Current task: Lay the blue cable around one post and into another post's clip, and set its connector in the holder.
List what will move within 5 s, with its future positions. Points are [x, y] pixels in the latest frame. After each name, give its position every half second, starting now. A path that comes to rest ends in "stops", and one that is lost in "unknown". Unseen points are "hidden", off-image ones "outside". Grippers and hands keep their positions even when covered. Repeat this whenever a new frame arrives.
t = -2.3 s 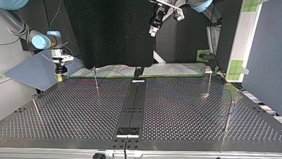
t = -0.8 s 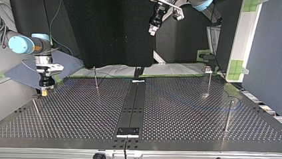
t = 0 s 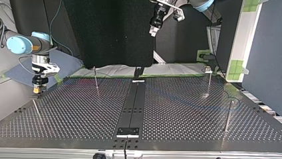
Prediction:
robot's right gripper: [40, 89] [40, 88] [38, 87] [37, 89] [33, 88] [33, 89] [35, 90] [34, 91] [37, 92] [37, 93] [36, 94]

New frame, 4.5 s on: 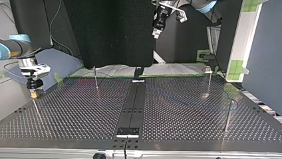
robot's right gripper: [37, 93] [36, 94] [36, 95] [38, 94] [37, 94] [36, 95] [38, 95] [54, 95] [54, 95] [50, 93] [44, 93]

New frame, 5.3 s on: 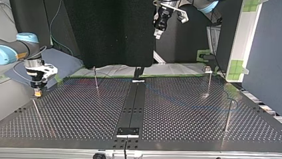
robot's right gripper: [40, 91] [36, 93] [36, 93] [36, 93] [36, 93] [35, 94] [36, 94] stops

